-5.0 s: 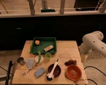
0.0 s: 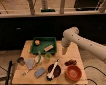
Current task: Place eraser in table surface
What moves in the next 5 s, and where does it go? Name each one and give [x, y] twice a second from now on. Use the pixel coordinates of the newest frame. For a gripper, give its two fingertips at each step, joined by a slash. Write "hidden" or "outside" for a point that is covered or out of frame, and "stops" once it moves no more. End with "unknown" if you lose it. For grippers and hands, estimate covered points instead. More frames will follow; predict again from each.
robot's right gripper: [64, 55]/[61, 44] [63, 54]/[60, 43] [62, 52]/[59, 43] [61, 51]/[58, 42] [59, 51]/[57, 41] [58, 50]/[55, 41] [57, 50]/[54, 42] [56, 51]/[53, 42] [56, 51]/[52, 43] [56, 52]/[52, 43] [55, 50]/[50, 42]

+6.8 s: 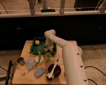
rectangular wooden board eraser: [49, 48] [50, 48] [51, 47] [53, 47] [54, 46] [55, 46] [57, 45] [58, 46] [58, 47] [59, 48] [60, 49]
robot's right gripper: [51, 52]/[46, 46] [50, 50]/[47, 48] [49, 47]/[49, 47] [49, 45]/[49, 44] [50, 43]/[49, 43] [53, 43]/[53, 43] [56, 44]/[55, 44] [58, 45]/[57, 45] [59, 47]/[59, 46] [61, 48]/[60, 48] [63, 50]/[62, 49]

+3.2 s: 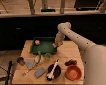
rectangular wooden board eraser: [57, 45] [58, 46] [59, 47] [59, 48] [60, 50] [61, 51] [61, 52] [62, 53] [63, 55] [64, 56] [64, 57]
robot's right gripper: [57, 45]/[57, 44] [58, 46]/[58, 46] [60, 47]/[60, 47] [62, 49]/[61, 48] [64, 51]/[63, 50] [65, 52]/[64, 52] [65, 54]/[65, 54] [65, 56]/[64, 55] [65, 56]/[64, 56] stops

